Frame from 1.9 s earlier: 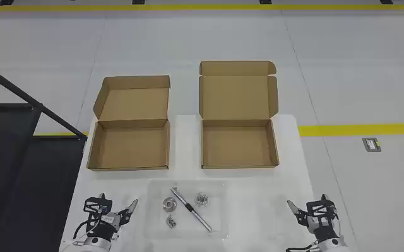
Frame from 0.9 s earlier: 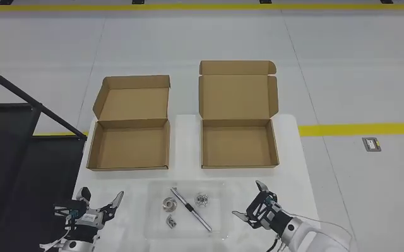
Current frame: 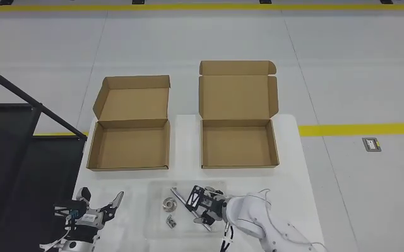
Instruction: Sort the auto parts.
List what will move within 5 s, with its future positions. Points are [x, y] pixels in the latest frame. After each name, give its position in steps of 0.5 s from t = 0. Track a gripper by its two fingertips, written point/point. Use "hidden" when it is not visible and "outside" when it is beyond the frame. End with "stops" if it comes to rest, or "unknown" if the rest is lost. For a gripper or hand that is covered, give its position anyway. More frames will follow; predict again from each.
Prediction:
flanged metal hub: hidden hidden [189, 180] [216, 145] [222, 134] [225, 136] hidden hidden [224, 140] stops
robot's right gripper: [194, 224]/[209, 188] [193, 218]/[208, 188] [183, 204]/[188, 187] [212, 142]/[225, 130] [215, 135]/[226, 126] [220, 138]/[233, 133] [215, 142]/[233, 137] [197, 128]/[226, 113] [184, 171]/[208, 137] [187, 186]/[203, 149] [178, 219]/[189, 180]

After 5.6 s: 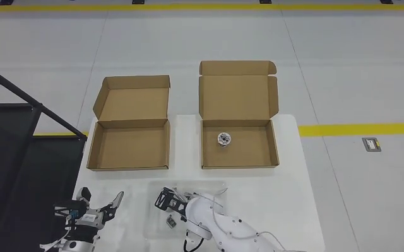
metal shaft with black band: [191, 209] hidden hidden [183, 186] [202, 152] [224, 140] [239, 145] [244, 148] hidden hidden [244, 148]
robot's right gripper: [180, 216]/[190, 194] [184, 214]/[192, 198] [189, 208]/[191, 204] [179, 183]/[180, 182] [189, 161]/[190, 160] [232, 131]/[233, 130] [244, 143]/[244, 143] [235, 146]/[254, 133] [211, 130]/[242, 110] [187, 151]/[216, 114] [185, 163]/[214, 123]

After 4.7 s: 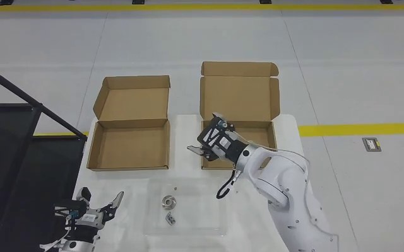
robot's left gripper: [82, 188]/[124, 193] [81, 188]/[124, 192] [108, 151]/[148, 161] [136, 156]/[157, 192] [149, 161]/[160, 201] [158, 162]/[162, 203] [168, 175]/[156, 215] [169, 184]/[157, 224] [171, 188]/[161, 214] [171, 192]/[164, 212] [171, 197]/[167, 208]
robot's right gripper: [187, 151]/[216, 114] [183, 187]/[211, 138] [183, 188]/[211, 139] [183, 188]/[211, 139] [183, 188]/[211, 139] [195, 194]/[220, 144] [221, 204]/[245, 156] stops

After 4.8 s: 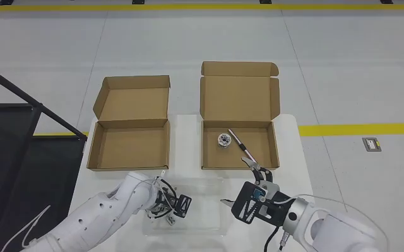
round metal impeller: hidden hidden hidden hidden hidden [118, 137] [121, 138] [124, 144] [126, 149] [128, 153] [128, 153]
robot's left gripper: [172, 194]/[165, 211] [171, 199]/[168, 208] [172, 200]/[169, 206] [168, 175]/[167, 183] [132, 149]/[136, 155] [124, 145]/[128, 151] [115, 125]/[119, 131] [125, 138]/[126, 144] [126, 144]/[127, 149] [126, 143]/[129, 155] [131, 133]/[134, 146]

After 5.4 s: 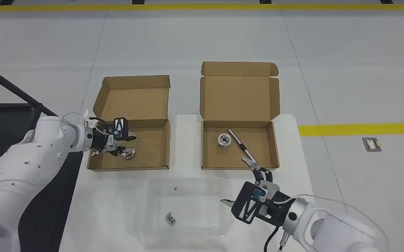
robot's left gripper: [136, 134]/[136, 151] [155, 160]/[145, 189] [161, 163]/[141, 207] [178, 192]/[148, 226] [181, 198]/[149, 226] [186, 201]/[154, 225] [189, 211]/[168, 226] [186, 213]/[161, 228] [183, 218]/[162, 230] [179, 218]/[165, 225] [174, 211]/[171, 213]
robot's right gripper: [221, 204]/[245, 156] [221, 204]/[245, 156] [221, 203]/[246, 155] [257, 172]/[301, 138] [266, 172]/[311, 140] stops

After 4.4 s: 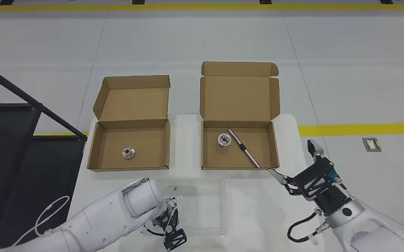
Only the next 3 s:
robot's left gripper: [180, 218]/[164, 226] [174, 214]/[171, 216] [168, 198]/[165, 200] [154, 175]/[152, 178] [150, 168]/[149, 171] [146, 150]/[146, 153] [147, 150]/[146, 153]

